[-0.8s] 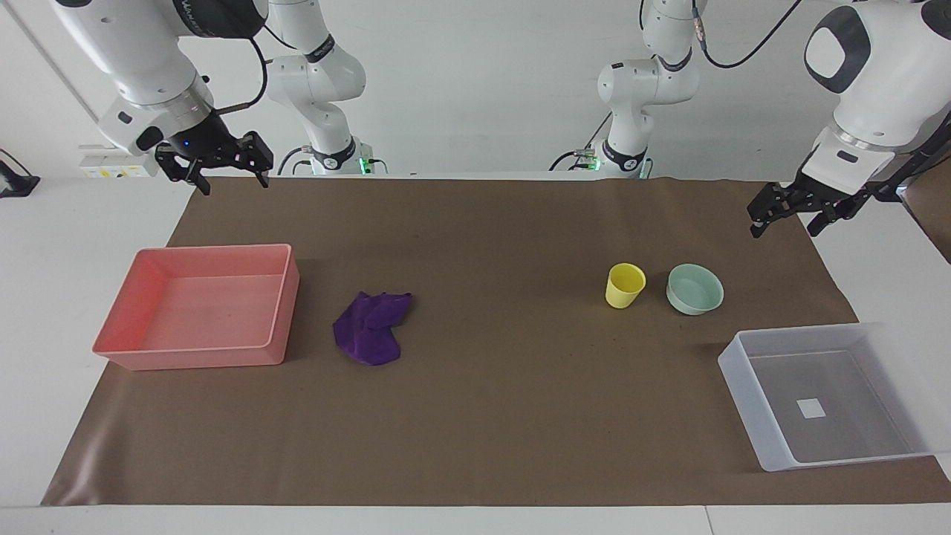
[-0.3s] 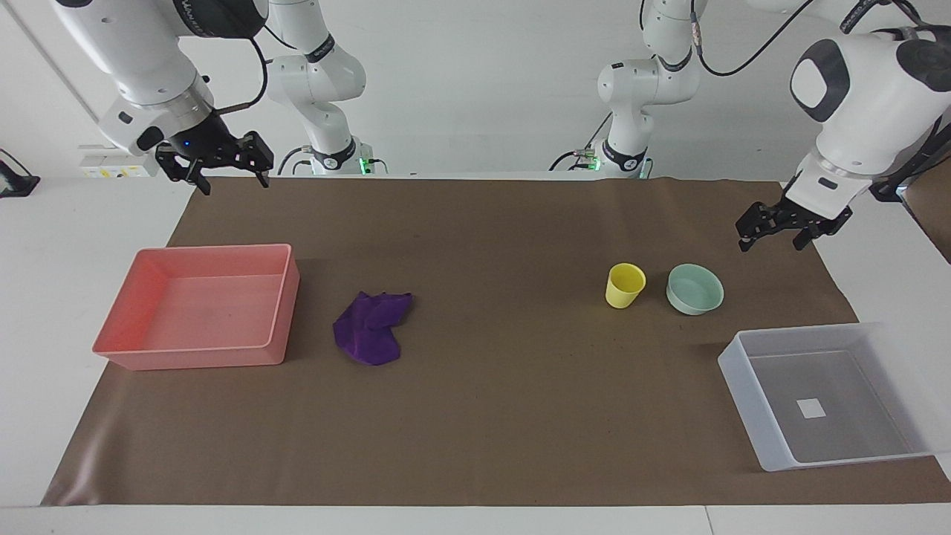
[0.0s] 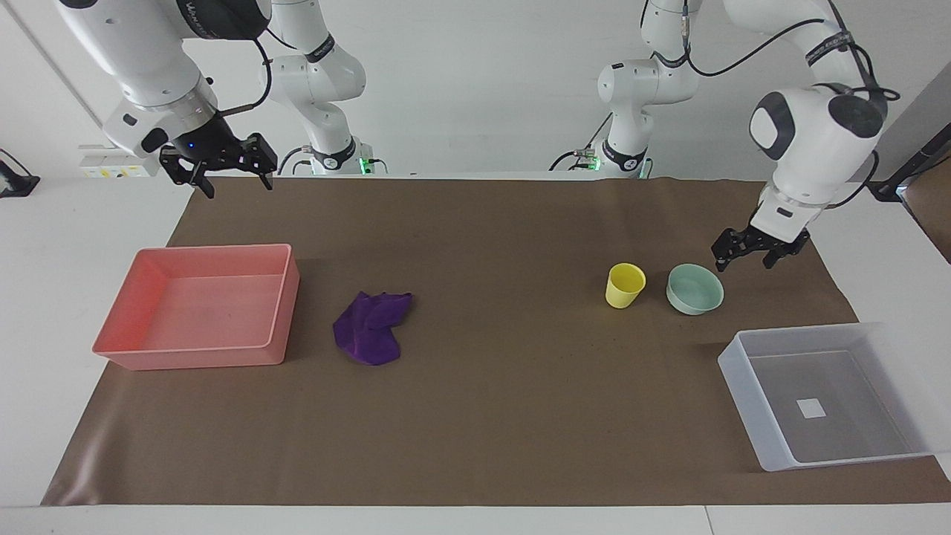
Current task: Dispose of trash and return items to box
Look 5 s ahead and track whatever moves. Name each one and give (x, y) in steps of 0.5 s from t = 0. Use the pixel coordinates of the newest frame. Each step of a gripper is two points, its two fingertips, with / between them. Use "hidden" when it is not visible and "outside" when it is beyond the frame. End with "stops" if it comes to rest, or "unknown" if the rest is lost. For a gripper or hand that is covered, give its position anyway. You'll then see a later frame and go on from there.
purple cloth: (371, 327) (371, 327) (371, 327) (371, 327) (371, 328) (362, 326) (316, 303) (237, 280) (227, 291) (222, 304) (227, 315)
green bowl: (694, 290) (694, 290) (731, 292) (775, 316) (820, 387) (810, 404) stops
yellow cup: (624, 285) (624, 285) (624, 285) (624, 285) (624, 285) (624, 285) (624, 285) (627, 286) (675, 295) (745, 330) (825, 399)
robot's left gripper: (720, 270)/(764, 266) (698, 297)/(716, 295) (723, 281)/(725, 281) (803, 319)/(804, 318) (836, 388)/(837, 387) (825, 387)/(856, 380) (690, 276)/(735, 275) (634, 287)/(659, 286) (656, 286)/(658, 286) (787, 319)/(789, 319) (836, 396)/(837, 396)
robot's right gripper: (215, 195)/(269, 188) (284, 248)/(333, 238) (328, 306)/(373, 297) (342, 328)/(377, 321) (360, 330)/(363, 329) (349, 321)/(352, 320) (300, 293)/(304, 293) (215, 270)/(218, 270) (197, 277)/(200, 277) (206, 301)/(210, 301) (200, 305)/(229, 301)

